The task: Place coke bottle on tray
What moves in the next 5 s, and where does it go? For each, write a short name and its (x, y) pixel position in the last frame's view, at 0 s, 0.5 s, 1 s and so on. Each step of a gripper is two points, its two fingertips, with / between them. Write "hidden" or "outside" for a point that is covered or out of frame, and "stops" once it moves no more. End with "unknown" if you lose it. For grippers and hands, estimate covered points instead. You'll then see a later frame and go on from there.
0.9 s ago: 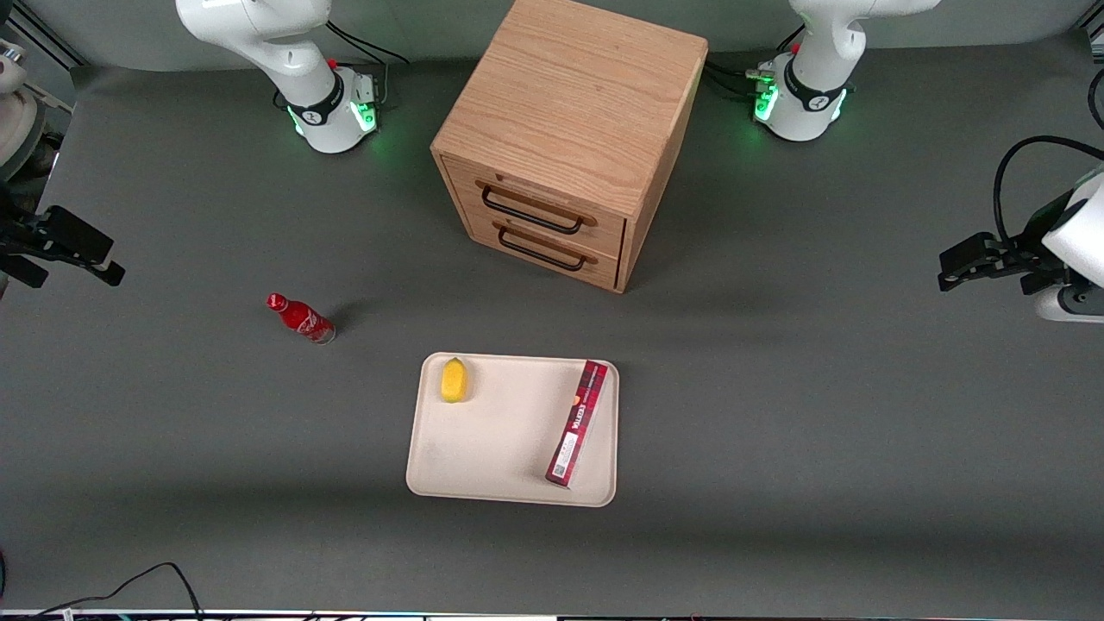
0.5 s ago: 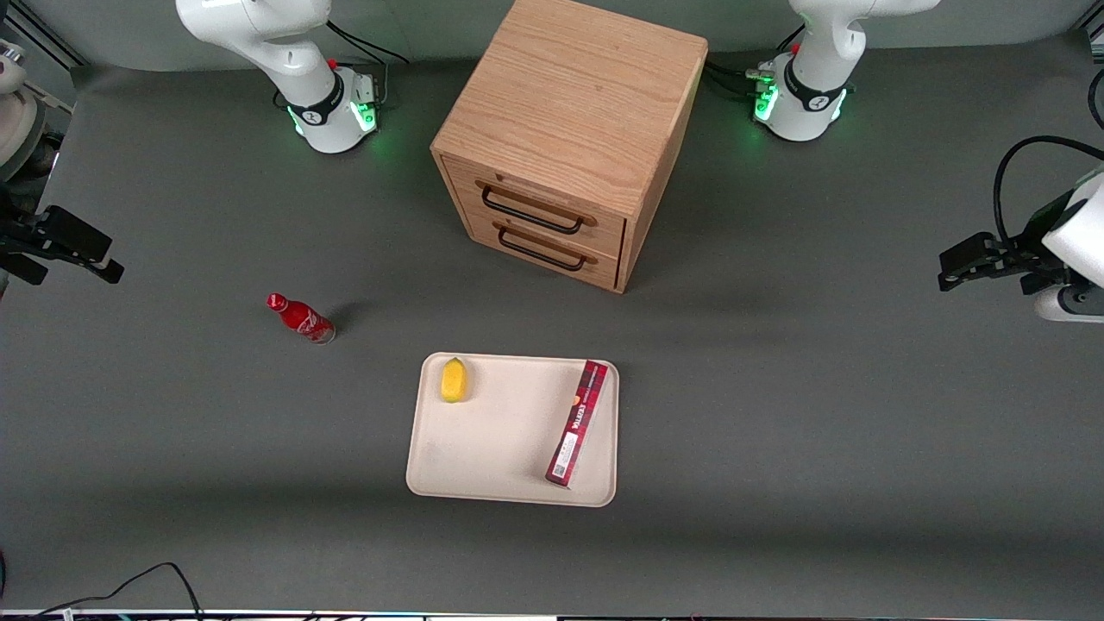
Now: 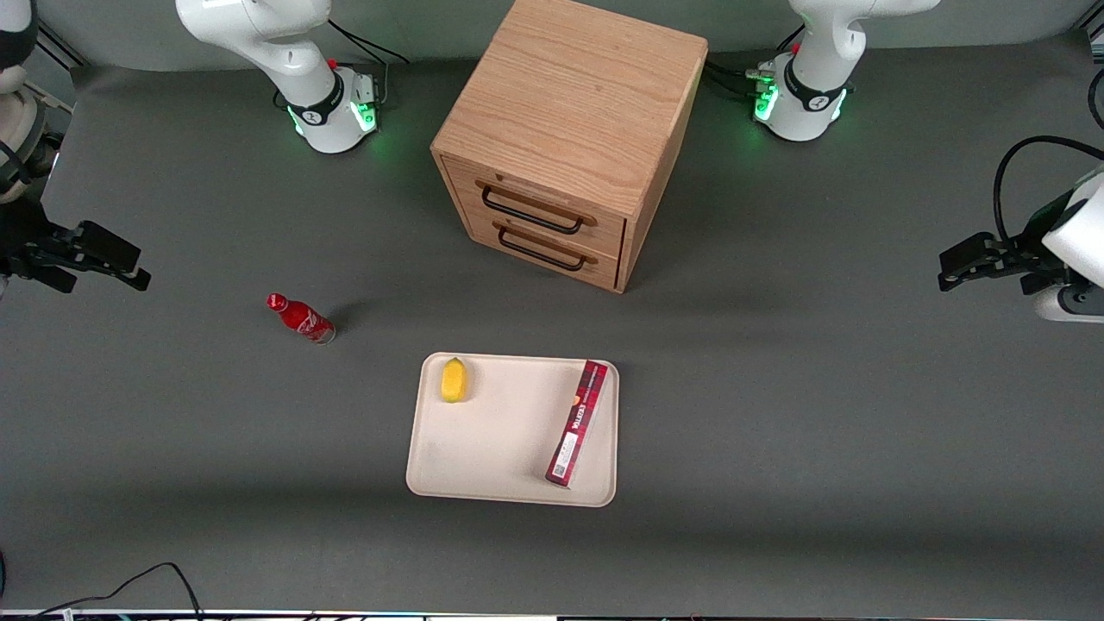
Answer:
red coke bottle: (302, 319) (302, 319) (302, 319) (302, 319) (303, 326) (354, 371) (411, 426) (426, 443) (430, 448) stops
left gripper: (147, 283)/(136, 254) (262, 321)/(261, 302) (273, 316)/(283, 296) (279, 313)/(289, 292) (278, 317)/(285, 297) (330, 363)/(339, 343) (394, 425)/(404, 404) (357, 410)/(364, 389) (293, 374)/(296, 352) (230, 338)/(228, 315) (150, 286)/(142, 257)

